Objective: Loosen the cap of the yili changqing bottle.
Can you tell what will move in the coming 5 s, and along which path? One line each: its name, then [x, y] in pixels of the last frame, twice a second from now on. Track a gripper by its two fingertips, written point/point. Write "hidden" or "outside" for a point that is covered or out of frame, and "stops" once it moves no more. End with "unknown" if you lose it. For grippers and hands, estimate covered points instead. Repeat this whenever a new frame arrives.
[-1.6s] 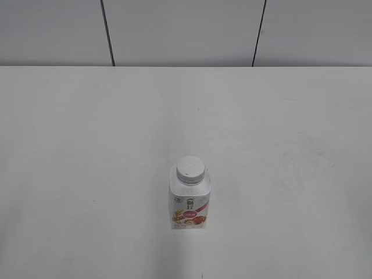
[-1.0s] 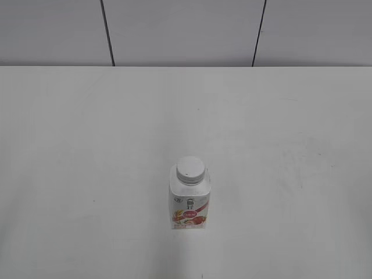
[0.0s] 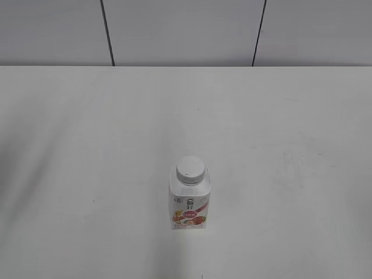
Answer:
white yogurt bottle with strawberry label: [189, 198] [189, 198] [189, 198] [189, 198] [189, 198] [189, 198] [189, 198] [189, 198] [190, 197] [191, 185] [192, 150]
white bottle cap: [191, 169] [191, 169] [191, 169] [191, 169] [191, 169] [191, 169] [191, 169] [191, 169] [191, 168] [191, 157] [193, 124]
robot's left gripper: outside outside/[32, 95] [84, 137]/[101, 164] [116, 165]/[119, 195] [155, 177]/[151, 206] [181, 180]/[179, 212] [193, 187]/[191, 219] [195, 189]/[194, 220] [195, 191]/[194, 218] [196, 188]/[195, 211] [197, 142]/[199, 162]

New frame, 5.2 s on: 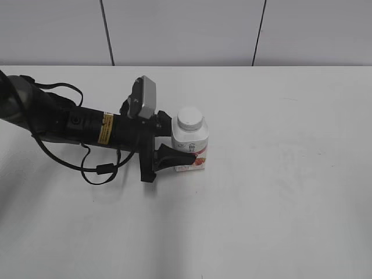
robot's left gripper: [195, 140]/[197, 158] [195, 146]/[197, 164] stops
robot's right gripper: outside outside outside outside outside outside [344, 94]/outside [233, 88]/[263, 96] [192, 100]/[221, 105] [178, 112]/[206, 117] [178, 117]/[206, 122]

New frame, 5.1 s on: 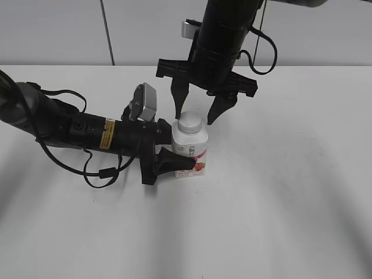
robot's right gripper: [178, 117]/[206, 122] [174, 125]/[202, 130] [177, 126]/[201, 129] [178, 128]/[200, 127] [182, 132]/[197, 122] [187, 134]/[192, 120] [191, 135]/[188, 119] [191, 135]/[188, 119] [188, 135]/[184, 117] [182, 128]/[181, 107] [175, 108]/[198, 98]

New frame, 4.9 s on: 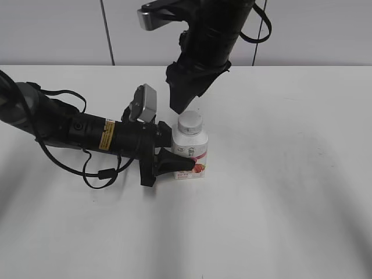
robot's right gripper: [177, 110]/[194, 95] [174, 101]/[205, 102] [174, 101]/[205, 103] [173, 119]/[203, 121] [173, 120]/[203, 122] [177, 127]/[203, 129] [178, 128]/[201, 128] [183, 134]/[196, 123] [190, 136]/[191, 120] [193, 136]/[188, 119] [193, 136]/[187, 119]

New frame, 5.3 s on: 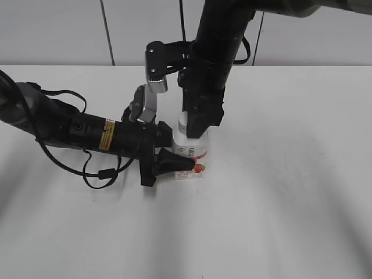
robot's right gripper: [193, 136]/[187, 119] [193, 140]/[186, 116] [191, 127]/[188, 102] [177, 111]/[204, 100] [174, 105]/[208, 106] [171, 117]/[205, 121] [170, 123]/[202, 128] [177, 125]/[200, 126] [182, 130]/[197, 120] [188, 132]/[192, 117] [191, 133]/[189, 117]

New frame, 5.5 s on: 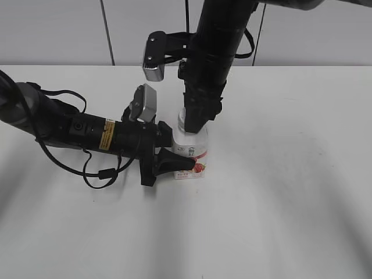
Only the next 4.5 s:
white bottle cap: [191, 117] [205, 96] [265, 77] [300, 113] [325, 143] [321, 152] stops
robot's left gripper: [194, 150]/[196, 165] [194, 150]/[196, 165] [194, 149]/[196, 164] [194, 149]/[196, 163] [194, 149]/[196, 163] [194, 149]/[196, 163] [194, 148]/[196, 163] [197, 143]/[199, 165] [199, 125]/[201, 150] [196, 93]/[198, 120]
robot's right gripper: [191, 130]/[189, 113] [205, 108]/[206, 91] [255, 85]/[269, 78] [309, 117]/[327, 116] [314, 144]/[332, 144] [310, 155]/[329, 156] [307, 148]/[330, 151] [315, 117]/[338, 120] [321, 105]/[345, 108] [330, 86]/[355, 89]

